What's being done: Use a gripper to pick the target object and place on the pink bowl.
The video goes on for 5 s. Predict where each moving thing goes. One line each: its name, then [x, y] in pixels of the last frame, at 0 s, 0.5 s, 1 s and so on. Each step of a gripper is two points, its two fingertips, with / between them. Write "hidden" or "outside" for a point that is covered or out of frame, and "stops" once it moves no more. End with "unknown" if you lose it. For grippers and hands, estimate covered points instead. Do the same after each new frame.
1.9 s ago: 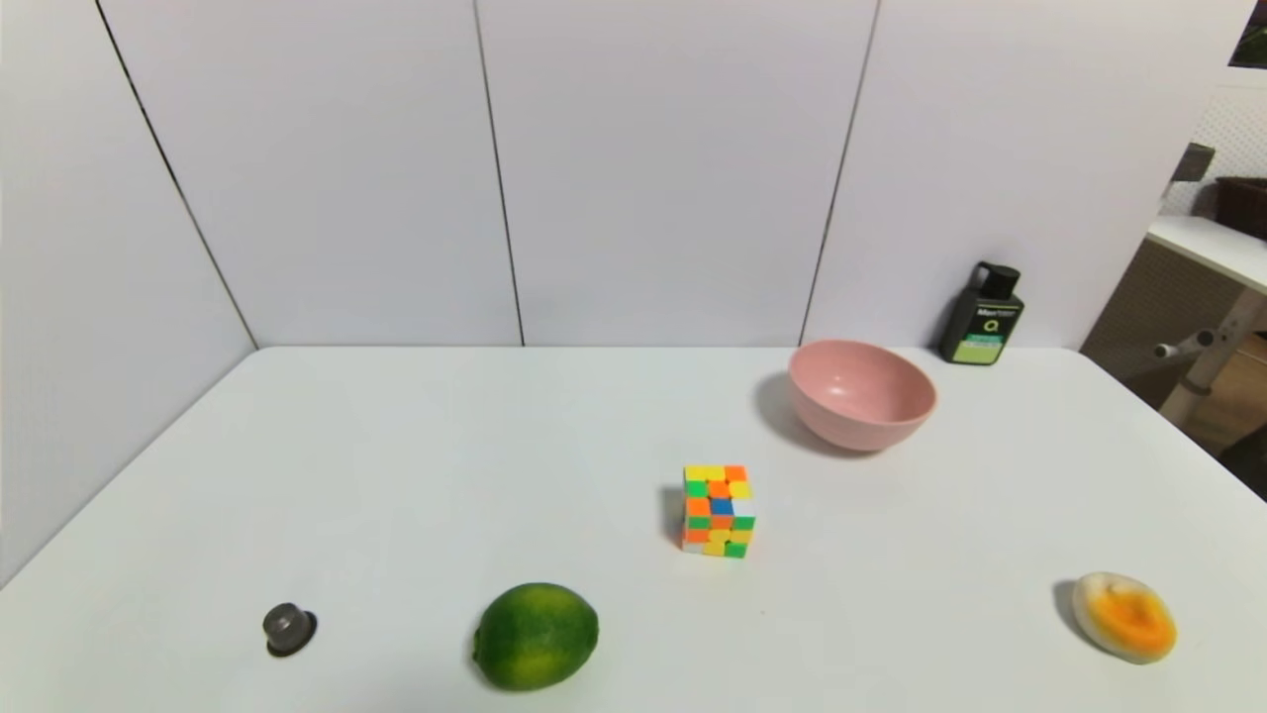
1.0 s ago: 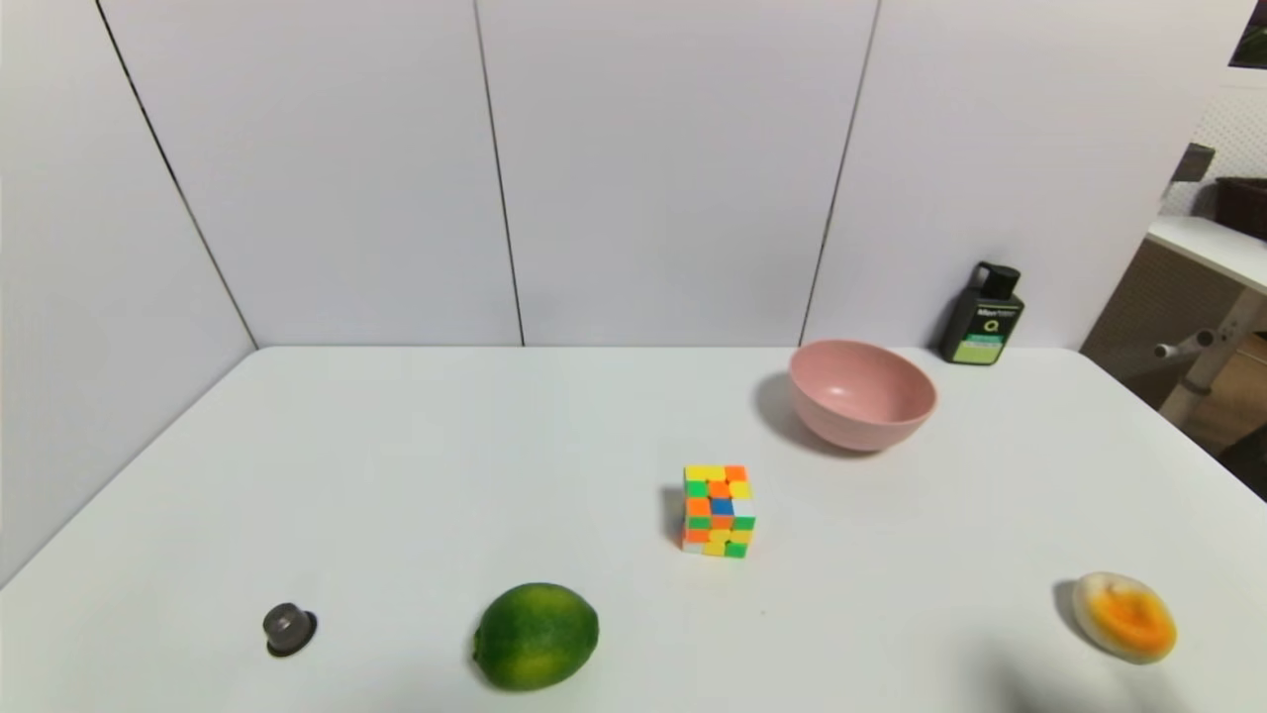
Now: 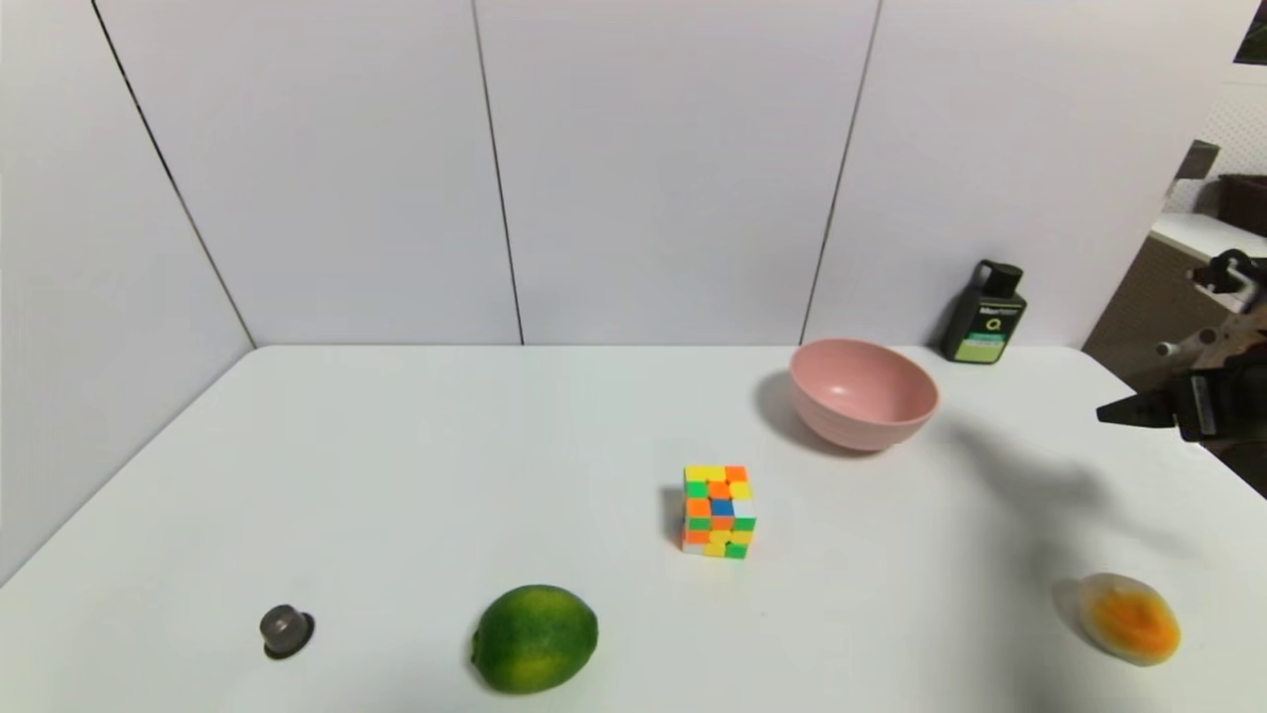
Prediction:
black robot gripper: [1097, 416]/[1101, 408] [1033, 390]/[1038, 383] [969, 364]/[975, 358] [958, 349]/[968, 343] [955, 344]/[969, 338] [952, 341]/[970, 335] [938, 335]/[982, 325] [930, 331]/[993, 319] [922, 329]/[997, 314] [933, 327]/[985, 316] [938, 324]/[983, 314]

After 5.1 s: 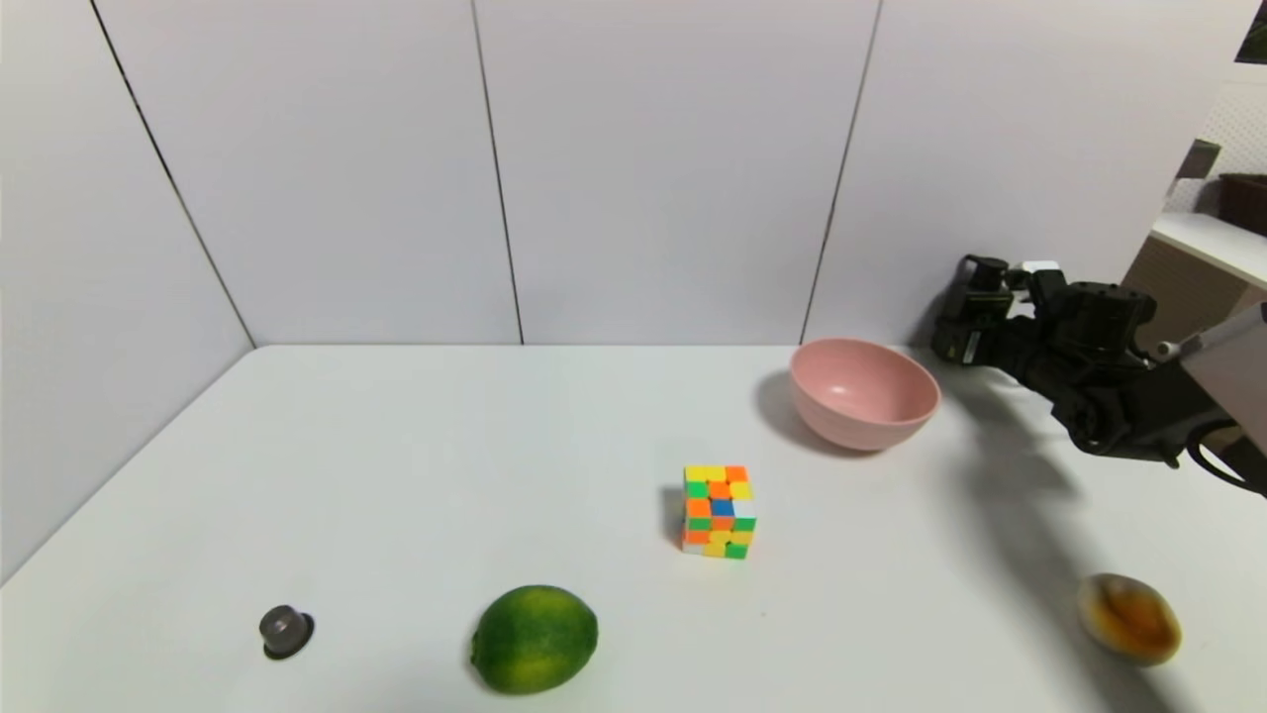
black pump bottle: [972, 313] [997, 307] [1012, 305] [1009, 289] [974, 293] [924, 307] [873, 321] [869, 339] [865, 347] [860, 353] [857, 355]
black robot gripper: [938, 323]/[984, 313] [959, 319]/[1009, 309] [966, 319]/[1023, 307] [957, 305]/[1019, 294] [925, 309]/[985, 297] [881, 321]/[936, 309] [837, 333]/[887, 321] [836, 349]/[883, 338] [831, 358]/[879, 346] [827, 365]/[875, 353] [825, 367]/[873, 355]

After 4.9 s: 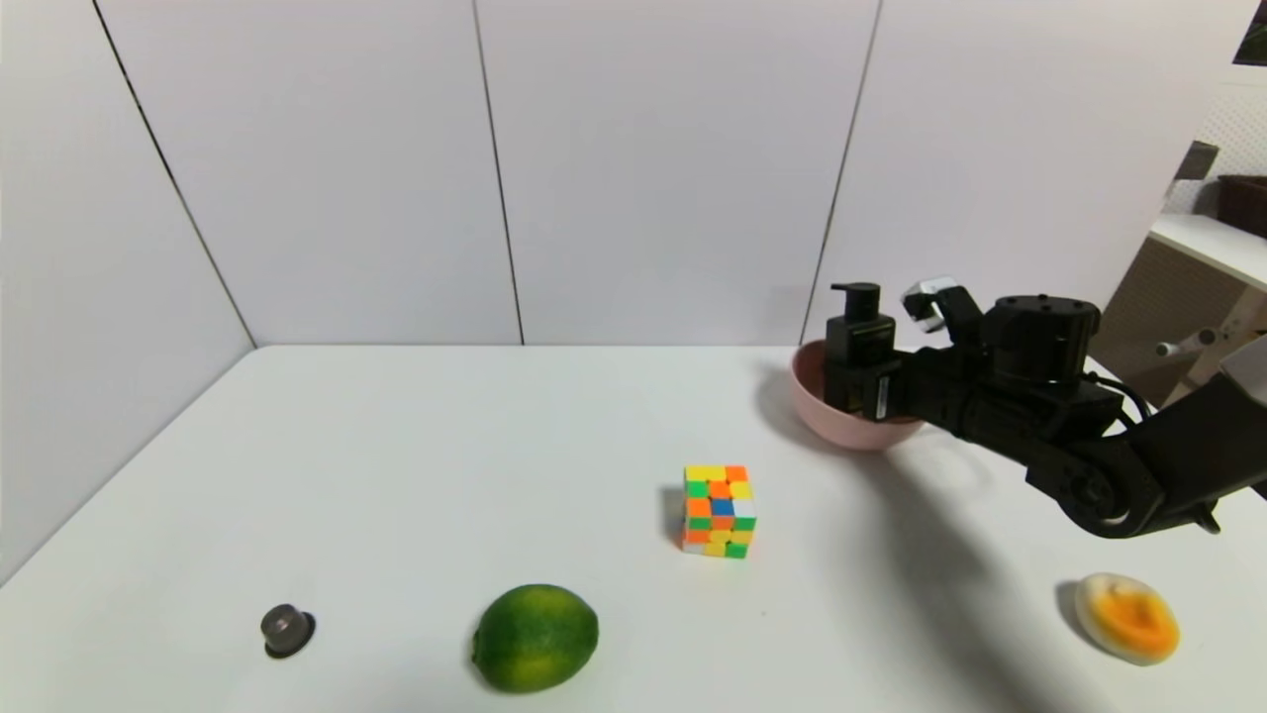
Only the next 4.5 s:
black robot gripper: [826, 366]/[873, 355] [824, 368]/[873, 355] [827, 350]/[888, 333] [831, 330]/[904, 310] [917, 326]/[1008, 303] [1066, 382]/[1167, 355] outside outside outside outside

